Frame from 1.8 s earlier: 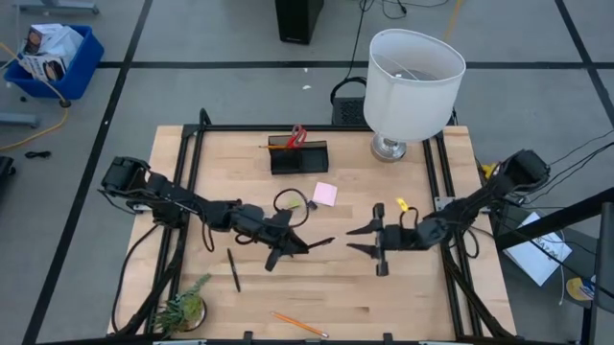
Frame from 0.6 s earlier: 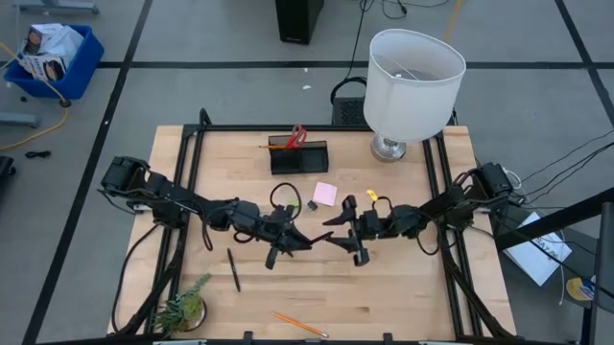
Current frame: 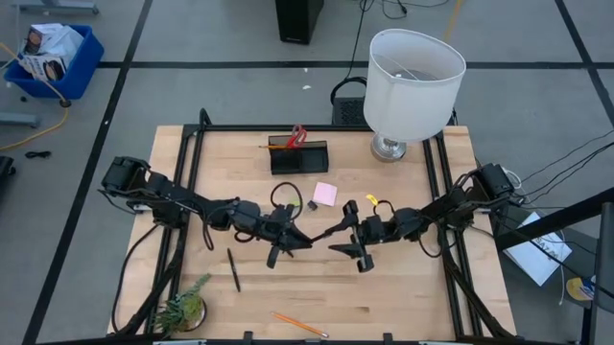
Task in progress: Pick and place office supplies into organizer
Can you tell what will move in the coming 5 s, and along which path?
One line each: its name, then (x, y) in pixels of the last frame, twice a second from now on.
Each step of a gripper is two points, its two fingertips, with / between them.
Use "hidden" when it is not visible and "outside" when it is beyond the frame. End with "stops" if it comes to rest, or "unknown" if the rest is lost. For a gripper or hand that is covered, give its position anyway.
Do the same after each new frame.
black pen: (318, 238) (318, 237) (319, 237) (319, 235) (319, 232) (309, 196) (298, 149) (292, 136) (294, 136) (296, 139) (304, 140)
robot's left gripper: (313, 243)/(312, 245) (313, 242)/(313, 244) (313, 242)/(312, 244) (313, 229)/(312, 242) (295, 211)/(294, 234) (264, 194)/(265, 217) stops
robot's right gripper: (329, 246)/(326, 232) (321, 240)/(318, 227) (320, 236)/(320, 233) (319, 234)/(318, 231) (319, 229)/(319, 226) (301, 193)/(301, 190) (287, 144)/(288, 142) (281, 132)/(282, 130) (284, 132)/(285, 129) (283, 137)/(285, 129) (293, 145)/(295, 138)

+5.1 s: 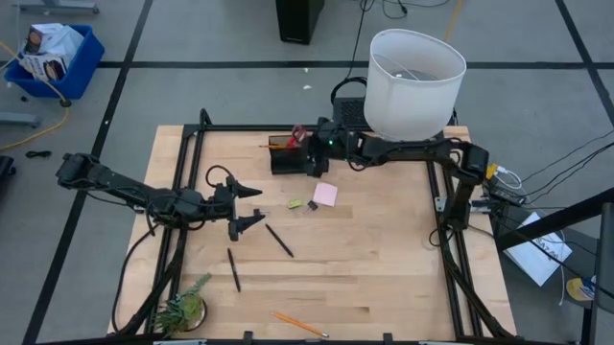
black pen: (306, 140) (311, 151) (310, 152) (310, 153) (310, 153) (309, 158) (303, 183) (299, 213) (296, 226) stops
robot's left gripper: (262, 192)/(265, 215) (262, 191)/(265, 214) (260, 186)/(266, 208) (260, 183)/(266, 205) (260, 183)/(266, 205) (260, 183)/(266, 205) (262, 187)/(266, 207) (266, 218)/(263, 227) (278, 229)/(278, 232) (295, 239)/(296, 242) (294, 244)/(295, 246)
robot's right gripper: (298, 150)/(300, 143) (311, 168)/(313, 157) (309, 166)/(311, 154) (312, 169)/(314, 159) (314, 164)/(314, 162) (312, 159)/(312, 158) (310, 173)/(310, 172) (303, 210)/(303, 210) (300, 218)/(300, 217) (295, 217)/(295, 217) (296, 223)/(295, 223)

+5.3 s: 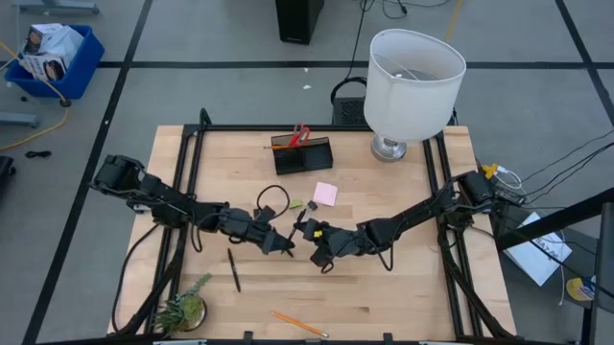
black pen: (295, 230) (294, 229) (294, 228) (294, 219) (295, 210) (293, 211) (292, 215) (293, 213) (293, 214) (297, 203) (297, 184)
robot's left gripper: (294, 244)/(295, 246) (292, 248)/(293, 248) (293, 243)/(293, 244) (295, 228)/(296, 230) (297, 223)/(297, 224) (296, 223)/(297, 224) (295, 228)/(296, 229) (296, 226)/(297, 227) (297, 225)/(297, 227) (287, 215)/(291, 224) (278, 209)/(284, 226)
robot's right gripper: (295, 225)/(295, 224) (298, 219)/(296, 217) (315, 203)/(317, 195) (324, 213)/(324, 202) (303, 208)/(302, 199) (297, 212)/(295, 203) (299, 207)/(298, 197) (296, 206)/(295, 197) (296, 201)/(295, 200) (297, 198)/(297, 196) (301, 169)/(301, 168)

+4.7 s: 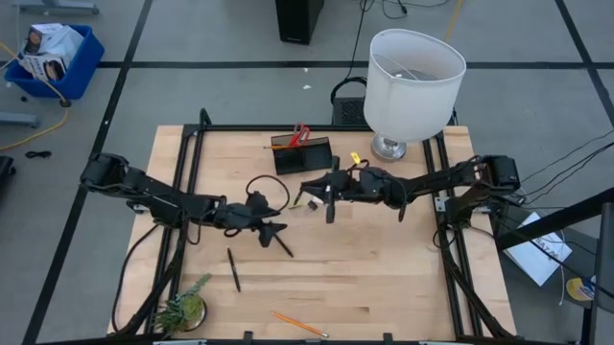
black pen: (299, 196) (296, 177) (292, 158) (289, 140) stops
robot's left gripper: (280, 214)/(287, 225) (271, 205)/(278, 225) (266, 211)/(270, 232) (266, 213)/(270, 234) (266, 213)/(270, 234) (266, 215)/(269, 235) (264, 217)/(268, 236) (267, 224)/(269, 241) (275, 272)/(273, 286) (276, 302)/(273, 318) (282, 304)/(279, 319)
robot's right gripper: (301, 186)/(301, 185) (294, 156)/(295, 155) (282, 133)/(283, 132) (281, 127)/(282, 125) (285, 128)/(288, 123) (276, 155)/(278, 147) (309, 205)/(310, 195) (331, 233)/(332, 224) stops

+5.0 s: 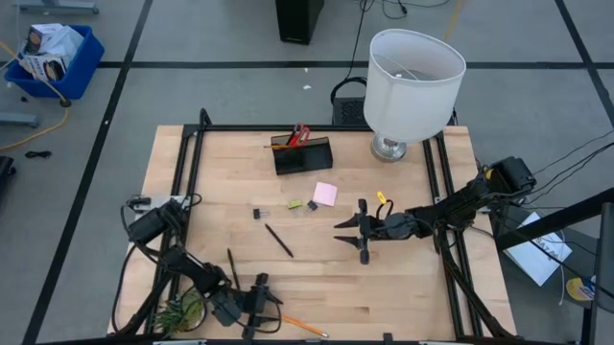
orange pencil: (299, 324) (301, 318) (308, 306) (314, 287) (321, 273) (328, 261) (334, 252) stops
robot's left gripper: (282, 304)/(279, 319) (283, 299)/(281, 310) (285, 299)/(285, 300) (292, 288)/(292, 289) (300, 274)/(300, 275) (308, 266)/(308, 267) (311, 263)/(311, 264) stops
robot's right gripper: (333, 236)/(334, 227) (334, 236)/(334, 227) (334, 236)/(334, 227) (332, 233)/(332, 224) (342, 211)/(345, 205) (365, 231)/(365, 226) (365, 245)/(364, 239) (352, 256)/(351, 245) (351, 253)/(349, 240) (350, 249)/(348, 243) (349, 248)/(349, 247)

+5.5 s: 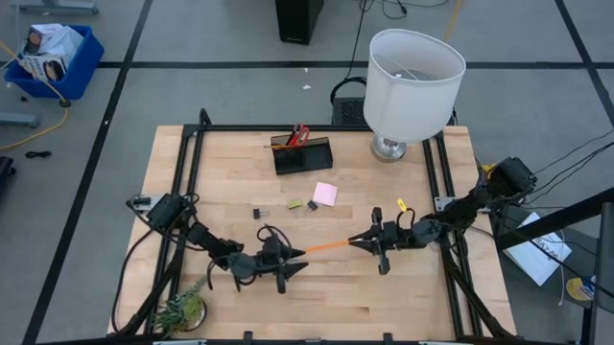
black pen: (290, 142) (290, 142) (290, 142) (290, 142) (290, 142) (288, 143) (283, 145) (279, 146) stops
orange pencil: (332, 245) (321, 209) (310, 173) (301, 151) (291, 145) (286, 144) (289, 147) (291, 150) stops
robot's left gripper: (305, 254)/(308, 264) (285, 247)/(287, 260) (279, 251)/(279, 266) (279, 250)/(279, 265) (279, 250)/(279, 265) (279, 250)/(279, 265) (279, 248)/(280, 263) (279, 249)/(280, 264) (279, 250)/(280, 264) (277, 273)/(273, 287) (276, 284)/(269, 298)
robot's right gripper: (349, 241)/(348, 240) (328, 210)/(328, 209) (311, 171)/(311, 170) (302, 149)/(302, 148) (299, 144)/(299, 143) (300, 142)/(300, 141) (296, 147)/(296, 146) (291, 147)/(290, 138) (290, 182)/(289, 172) (299, 226)/(296, 217) (316, 248)/(313, 239)

